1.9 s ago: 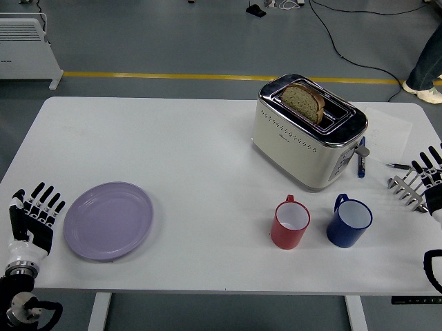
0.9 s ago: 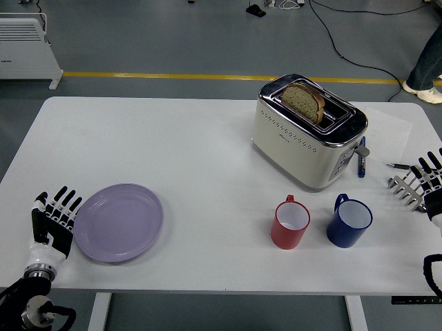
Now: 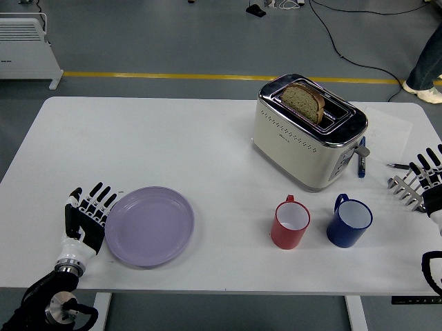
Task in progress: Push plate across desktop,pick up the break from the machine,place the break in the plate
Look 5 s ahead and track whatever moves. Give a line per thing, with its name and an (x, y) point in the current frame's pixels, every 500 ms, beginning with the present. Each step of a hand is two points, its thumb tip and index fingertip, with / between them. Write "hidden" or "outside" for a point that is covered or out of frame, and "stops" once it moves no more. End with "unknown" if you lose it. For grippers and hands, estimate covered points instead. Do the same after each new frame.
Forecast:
purple plate: (149, 226) (169, 233) (183, 237) (191, 240) (200, 240) (204, 241) stops
left robot hand: (79, 189)/(101, 183) (101, 190)/(123, 185) (113, 189)/(136, 184) (125, 189)/(147, 185) (135, 183)/(157, 180) (137, 174)/(160, 172) (75, 156)/(99, 148) (13, 164)/(39, 152) (0, 171)/(16, 160) stops
right robot hand: (441, 159)/(440, 146) (441, 159)/(439, 145) (441, 158)/(438, 144) (441, 159)/(436, 148) (441, 159)/(435, 148) (441, 154)/(433, 143) (417, 80)/(408, 85) (325, 83)/(332, 53) (287, 97)/(288, 58) (282, 100)/(282, 62) (294, 103)/(294, 72)

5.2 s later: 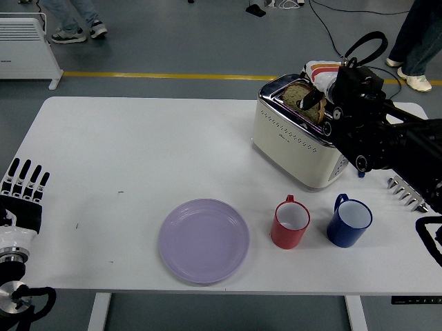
purple plate: (204, 241) (204, 241) (204, 241) (204, 241) (204, 241) (204, 241) (200, 244) (198, 246) stops
slice of bread: (303, 114) (301, 114) (299, 103) (281, 68) (245, 90) (226, 185) (218, 216) (211, 215) (206, 214) stops
left robot hand: (0, 170)/(17, 159) (0, 171)/(17, 159) (0, 173)/(19, 162) (0, 175)/(20, 164) (0, 175)/(18, 164) (0, 174)/(16, 164) (0, 174)/(16, 164) (0, 175)/(17, 165) (0, 177)/(19, 167) (0, 178)/(20, 168) (0, 178)/(7, 165)
right robot hand: (299, 105)/(300, 77) (296, 104)/(298, 81) (293, 91)/(294, 69) (272, 53)/(273, 31) (237, 72)/(238, 51) (217, 168)/(219, 147) (209, 199)/(212, 179) (200, 197)/(200, 174) (189, 195)/(185, 164) (185, 181)/(184, 143) (221, 55)/(222, 16)

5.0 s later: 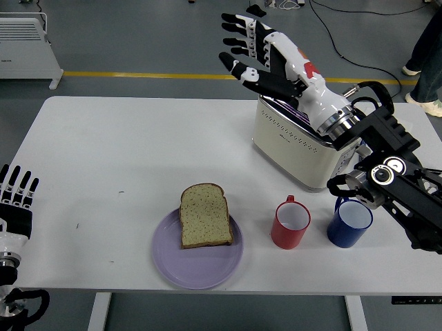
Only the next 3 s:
left robot hand: (0, 178)/(7, 165) (0, 179)/(3, 166) (0, 182)/(2, 169) (0, 186)/(3, 173) (0, 188)/(6, 176) (0, 183)/(5, 170) (0, 179)/(2, 165)

